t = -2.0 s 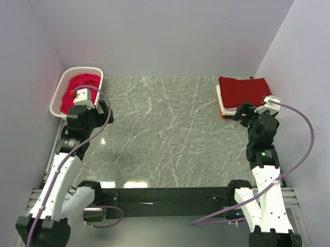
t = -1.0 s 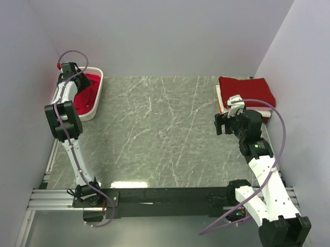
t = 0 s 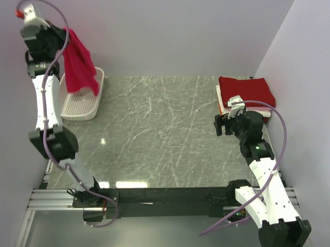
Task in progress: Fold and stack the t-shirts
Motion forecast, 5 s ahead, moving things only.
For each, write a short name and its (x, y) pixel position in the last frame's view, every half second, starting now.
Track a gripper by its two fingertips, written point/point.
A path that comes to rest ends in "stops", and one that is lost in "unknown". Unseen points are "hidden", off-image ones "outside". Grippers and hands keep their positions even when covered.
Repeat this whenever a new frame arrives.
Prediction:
bright red t-shirt: (79, 66) (116, 58) (162, 121) (173, 134) (173, 134) (172, 134) (173, 131) (177, 124) (183, 124) (185, 136) (172, 131)
robot's left gripper: (68, 31)/(68, 31) (104, 11)/(104, 11) (151, 96)/(159, 96) (143, 127)/(154, 129) (154, 156)/(165, 160) (155, 158)/(164, 162) (158, 159)/(158, 159) (147, 121)/(147, 121) (89, 88)/(89, 88) (108, 105)/(113, 104) (107, 99)/(123, 96)
robot's right gripper: (215, 122)/(230, 117) (215, 122)/(231, 116) (217, 122)/(233, 116) (199, 141)/(206, 131) (193, 124)/(199, 117) (182, 147)/(187, 138) (183, 138)/(183, 138) (204, 90)/(204, 90) (265, 73)/(265, 73) (200, 77)/(204, 74) (202, 112)/(210, 104)

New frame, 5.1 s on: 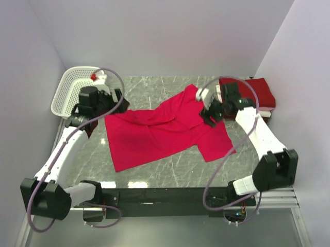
bright red t-shirt: (170, 130) (169, 130) (170, 132) (174, 137) (176, 140) (176, 140) (176, 139) (177, 134) (177, 133) (177, 133) (175, 138)
robot's left gripper: (114, 104)/(129, 104) (137, 160)/(150, 158) (130, 160)/(145, 159) (131, 120)/(149, 125) (121, 126)/(139, 133) (121, 124)/(139, 131) (120, 124)/(138, 131) (117, 123)/(135, 129) (123, 128)/(140, 132) (134, 151)/(148, 149) (145, 160)/(151, 160)
robot's right gripper: (204, 124)/(210, 114) (212, 161)/(212, 150) (210, 157)/(210, 157) (219, 167)/(217, 159) (196, 142)/(196, 136) (195, 143)/(195, 138) (193, 124)/(193, 124) (186, 70)/(197, 62) (193, 123)/(197, 113) (203, 151)/(206, 141) (205, 153)/(205, 153)

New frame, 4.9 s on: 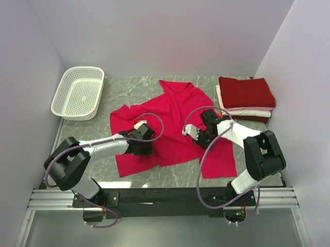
bright red t-shirt: (176, 133) (173, 151) (173, 151) (173, 151) (173, 151) (173, 151) (173, 151) (173, 151) (173, 151) (173, 151) (172, 147)
robot's left gripper: (141, 154)/(151, 153) (138, 181)/(149, 180) (117, 126)/(132, 123) (108, 125)/(124, 124) (108, 124)/(124, 124) (109, 124)/(124, 124) (109, 124)/(124, 124) (109, 124)/(117, 122) (111, 120)/(115, 119) (110, 124)/(114, 123) (111, 120)/(111, 120)
robot's right gripper: (204, 149)/(204, 148) (214, 168)/(213, 165) (194, 116)/(197, 111) (189, 112)/(191, 109) (186, 109)/(188, 105) (186, 111)/(188, 107) (187, 108)/(188, 107) (188, 101)/(188, 101) (188, 99)/(188, 99) (188, 101)/(188, 101) (190, 96)/(190, 96)

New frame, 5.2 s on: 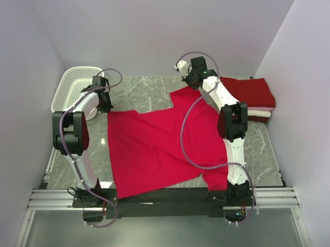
bright red t-shirt: (172, 145) (170, 135) (173, 117) (192, 88) (184, 122) (174, 110) (166, 87) (175, 96) (179, 105) (178, 99) (175, 82)
robot's left gripper: (109, 112)/(109, 112) (109, 102)/(109, 102) (98, 76)/(98, 76) (66, 69)/(66, 69) (67, 71)/(67, 71) (91, 68)/(91, 68) (77, 44)/(77, 44) (65, 56)/(65, 56) (85, 53)/(85, 53) (89, 39)/(89, 39) (83, 76)/(83, 76)
robot's right gripper: (193, 86)/(193, 86) (199, 69)/(199, 69) (215, 45)/(215, 45) (324, 27)/(324, 27) (289, 31)/(289, 31) (230, 20)/(230, 20) (250, 10)/(250, 10) (287, 12)/(287, 12) (256, 11)/(256, 11) (238, 8)/(238, 8) (261, 60)/(261, 60)

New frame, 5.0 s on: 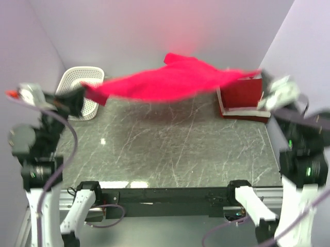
bright red t-shirt: (174, 81) (170, 136) (169, 165) (168, 166) (168, 166) (168, 166) (172, 153) (177, 142) stops
robot's left gripper: (86, 83)/(86, 83) (119, 159)/(119, 159) (116, 169)/(126, 168) (100, 156)/(113, 143) (96, 160)/(106, 144) (96, 158)/(105, 143) (93, 156)/(102, 141) (94, 143)/(104, 132) (103, 135)/(110, 130) (105, 134)/(109, 132) (107, 132)/(108, 131)
robot's right gripper: (258, 69)/(258, 69) (235, 153)/(235, 153) (230, 157)/(233, 142) (189, 94)/(193, 92) (179, 97)/(186, 96) (182, 105)/(186, 105) (186, 97)/(186, 97) (195, 88)/(201, 89) (192, 84)/(199, 84) (191, 88)/(198, 88) (191, 91)/(197, 90)

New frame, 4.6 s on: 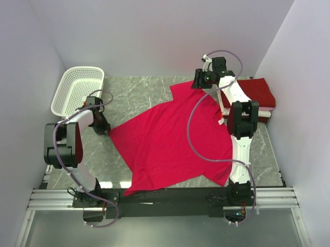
bright red t-shirt: (177, 140) (177, 140) (174, 141) (172, 142) (171, 142) (172, 146) (173, 149) (173, 149) (171, 147) (168, 143) (170, 127)
robot's left gripper: (106, 134)/(109, 132) (108, 131)/(108, 131) (101, 136)/(101, 136) (100, 141)/(100, 141) (103, 136)/(103, 136) (101, 134)/(101, 134) (102, 132)/(102, 132) (104, 133)/(104, 133) (105, 133)/(105, 133) (105, 133)/(105, 133) (94, 99)/(94, 99)
robot's right gripper: (191, 88)/(198, 88) (191, 92)/(197, 91) (189, 87)/(195, 87) (191, 94)/(197, 95) (196, 104)/(197, 104) (200, 116)/(200, 116) (201, 113)/(206, 112) (196, 97)/(201, 97) (197, 97)/(201, 97) (198, 97)/(198, 97) (201, 54)/(201, 54)

